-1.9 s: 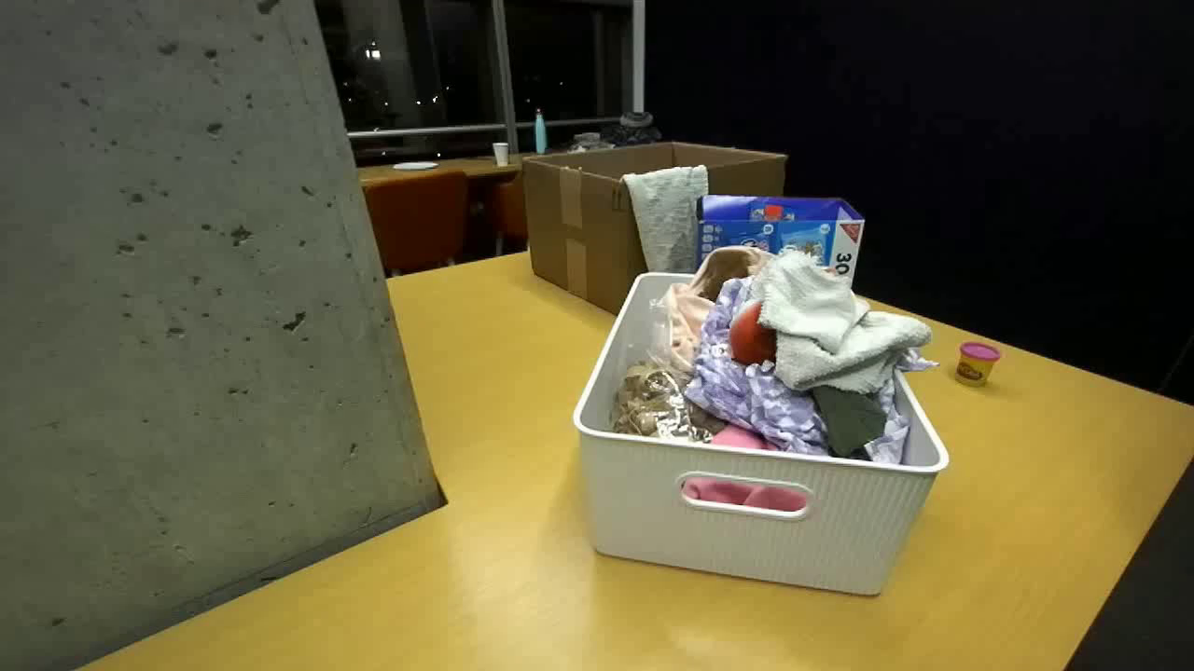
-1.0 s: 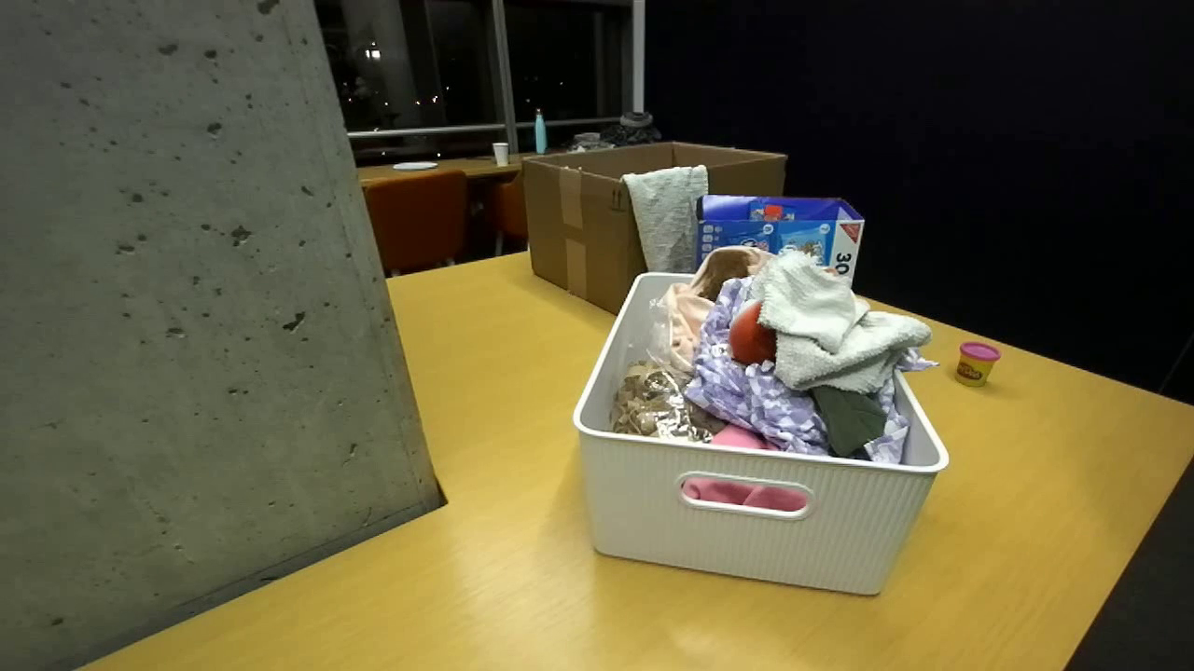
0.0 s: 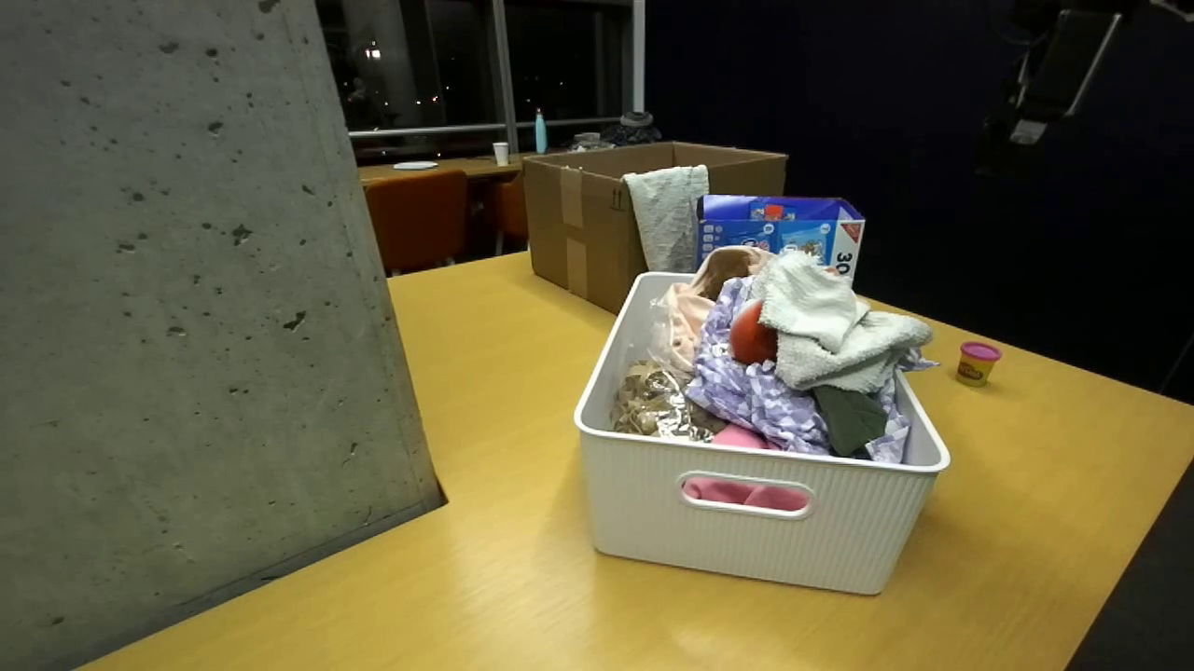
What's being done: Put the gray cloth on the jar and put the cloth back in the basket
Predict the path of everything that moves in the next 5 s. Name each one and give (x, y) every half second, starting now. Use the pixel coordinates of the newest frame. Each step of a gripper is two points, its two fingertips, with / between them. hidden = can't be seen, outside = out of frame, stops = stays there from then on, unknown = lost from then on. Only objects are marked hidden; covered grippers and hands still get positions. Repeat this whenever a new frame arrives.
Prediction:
gray cloth: (832, 326) (832, 326) (832, 326) (830, 326) (827, 326) (829, 323) (832, 315) (851, 265) (918, 238) (961, 270) (991, 298)
gripper: (981, 179)/(1004, 178) (908, 186)/(922, 188) (839, 250)/(849, 265) (801, 263)/(810, 283) (788, 271)/(791, 279) (789, 247)/(789, 247) (792, 221)/(792, 221) (885, 117)/(885, 117) (994, 49)/(994, 49) (1051, 50)/(1051, 50) (1071, 109)/(1071, 109)

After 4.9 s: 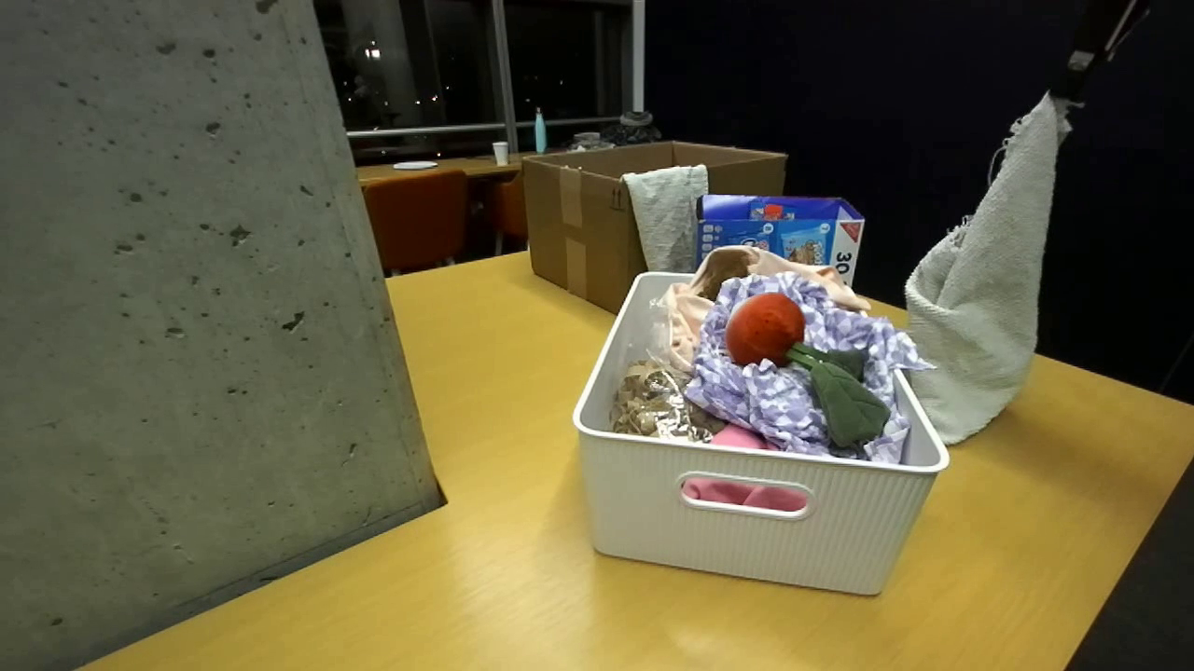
gray cloth: (985, 295) (1006, 307) (1005, 338) (1004, 363) (1005, 372) (1007, 381) stops
gripper: (1061, 98)/(1060, 98) (1112, 127)/(1111, 127) (1141, 128)/(1140, 128) (1147, 140)/(1142, 136) (1132, 143)/(1122, 134) (1085, 195)/(1074, 190) (1073, 244)/(1059, 243) (1078, 257)/(1061, 257) (1055, 285)/(1032, 290) (1003, 314)/(976, 322) (1010, 344)/(981, 351)

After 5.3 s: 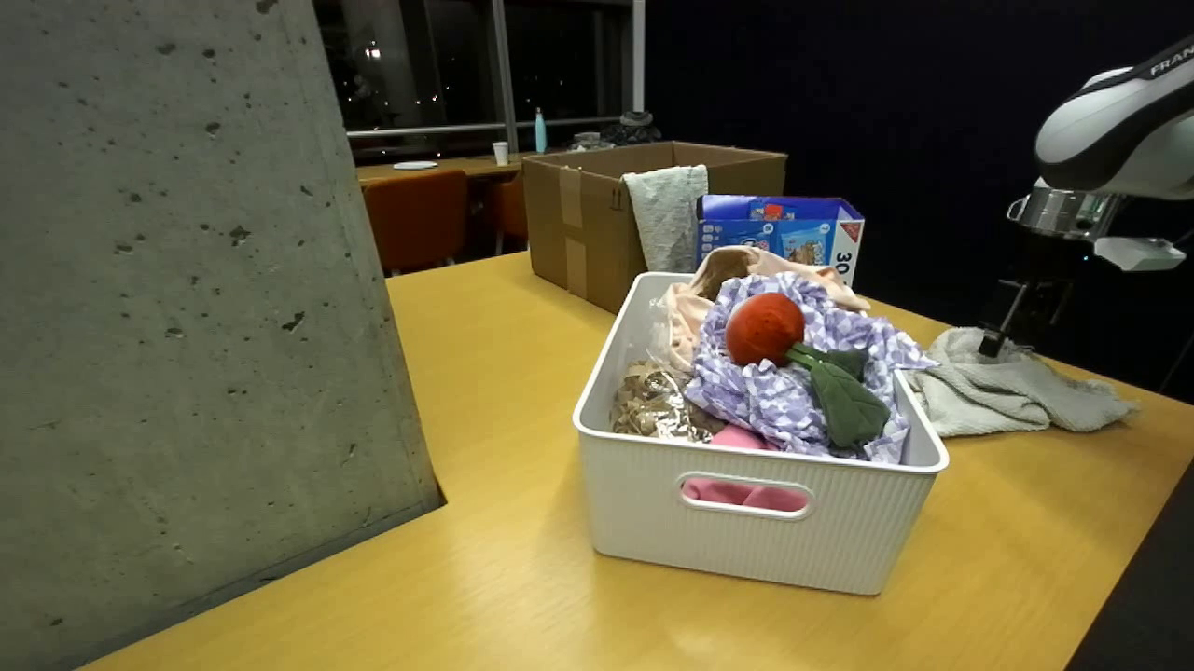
gray cloth: (1007, 388) (1006, 388) (1004, 390) (1004, 391) (1007, 393) (1015, 391) (1007, 370) (1009, 315) (1029, 251) (956, 220) (868, 194)
gripper: (1018, 349)/(988, 356) (1000, 340)/(968, 349) (977, 364)/(944, 373) (985, 370)/(950, 378) (985, 375)/(955, 381) (1008, 375)/(984, 378) (1022, 335)/(996, 338) (1042, 263)/(1011, 270) (1074, 179)/(1040, 192) (989, 153)/(959, 168) (871, 120)/(844, 139)

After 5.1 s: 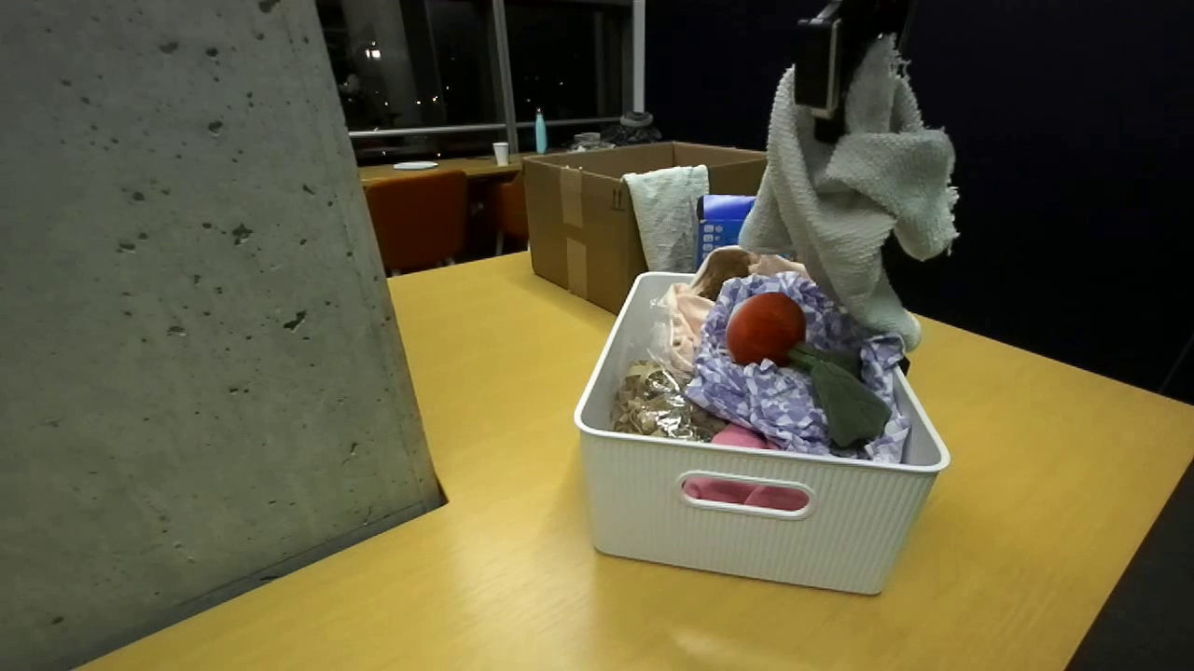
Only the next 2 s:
gray cloth: (856, 190) (816, 278) (807, 307) stops
gripper: (856, 123)/(830, 143) (803, 233)/(783, 254) (785, 302)/(769, 322) (784, 236)/(750, 269) (827, 204)/(787, 226)

